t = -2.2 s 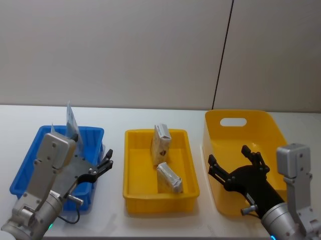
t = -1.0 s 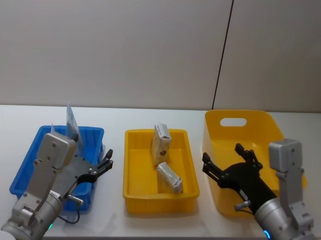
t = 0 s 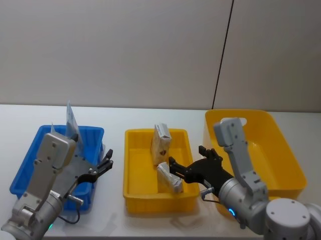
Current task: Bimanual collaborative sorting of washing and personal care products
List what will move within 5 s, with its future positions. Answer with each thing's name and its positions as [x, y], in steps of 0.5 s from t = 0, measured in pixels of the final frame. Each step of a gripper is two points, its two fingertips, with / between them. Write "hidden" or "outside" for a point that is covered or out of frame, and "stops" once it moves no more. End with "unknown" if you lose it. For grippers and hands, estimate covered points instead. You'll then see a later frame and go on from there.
small white wrapped packet: [170, 180] [170, 180] [170, 180] [170, 180] [170, 179] [170, 177] [172, 170] [174, 154] [184, 128] [210, 110] [229, 121]
robot's right gripper: [170, 159]/[198, 148] [158, 171]/[186, 158] [155, 179]/[182, 166] [154, 182]/[180, 169] [157, 182]/[175, 174] [166, 179]/[174, 175] [170, 172]/[178, 169] [172, 154]/[179, 151] [181, 127]/[188, 124] [213, 105]/[220, 103] [242, 115]/[249, 114]

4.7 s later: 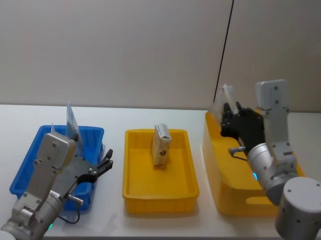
small white wrapped packet: [224, 106] [232, 131] [241, 155] [234, 176] [228, 180] stops
robot's left gripper: [78, 136]/[110, 152] [78, 136]/[110, 152] [78, 136]/[110, 152] [78, 136]/[110, 152] [78, 136]/[110, 152] [77, 136]/[109, 152] [59, 140]/[92, 154] [40, 144]/[74, 155] [39, 146]/[72, 156] [42, 148]/[73, 157] [46, 150]/[73, 158]
robot's right gripper: [228, 105]/[235, 104] [246, 122]/[253, 122] [247, 137]/[257, 136] [239, 140]/[264, 139] [227, 132]/[259, 129] [215, 124]/[248, 119] [212, 122]/[245, 116] stops

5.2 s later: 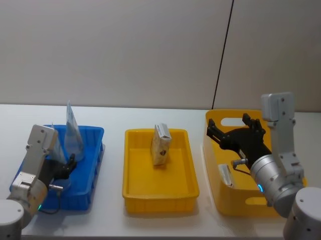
light blue and white tube pouch: [58, 162] [60, 159] [62, 151] [66, 136] [70, 121] [91, 115] [115, 114] [132, 115] [137, 116] stops
robot's left gripper: [49, 150]/[72, 157] [56, 152]/[67, 155] [58, 148]/[67, 151] [61, 127]/[70, 130] [66, 113]/[75, 116] [89, 109]/[97, 113] [114, 109]/[122, 114] [132, 109]/[140, 115] [137, 110]/[145, 116] stops
robot's right gripper: [210, 121]/[243, 115] [210, 121]/[243, 115] [210, 121]/[243, 115] [210, 121]/[243, 115] [210, 121]/[243, 115] [210, 121]/[243, 115] [210, 121]/[243, 115] [210, 121]/[243, 115] [204, 124]/[236, 116] [185, 132]/[215, 118] [166, 144]/[192, 124]

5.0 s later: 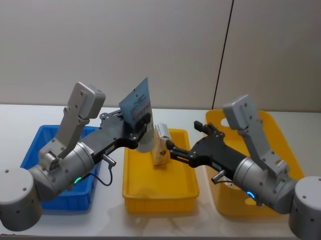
light blue and white tube pouch: [140, 116] [140, 116] [140, 116] [140, 116] [140, 116] [140, 116] [141, 116] [141, 116] [155, 112] [178, 105] [201, 99]
robot's left gripper: [140, 110]/[148, 116] [140, 110]/[148, 116] [140, 110]/[148, 116] [140, 110]/[148, 116] [140, 110]/[148, 116] [140, 110]/[148, 116] [140, 110]/[148, 116] [138, 108]/[151, 118] [132, 104]/[157, 122] stops
robot's right gripper: [166, 144]/[192, 124] [156, 152]/[180, 129] [148, 158]/[170, 133] [143, 156]/[163, 131] [136, 154]/[155, 128] [129, 147]/[148, 122] [128, 139]/[141, 123] [126, 138]/[139, 122] [132, 133]/[145, 118] [157, 121]/[169, 111] [191, 110]/[199, 106]

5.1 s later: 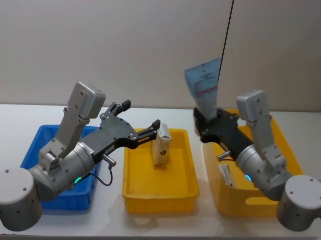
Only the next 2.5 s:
light blue and white tube pouch: [205, 97] [237, 97] [268, 101] [274, 128] [280, 154] [285, 175]
robot's right gripper: [198, 109]/[206, 105] [232, 105]/[239, 103] [260, 108]/[269, 107] [263, 117]/[289, 114] [252, 116]/[286, 112] [247, 113]/[281, 109]

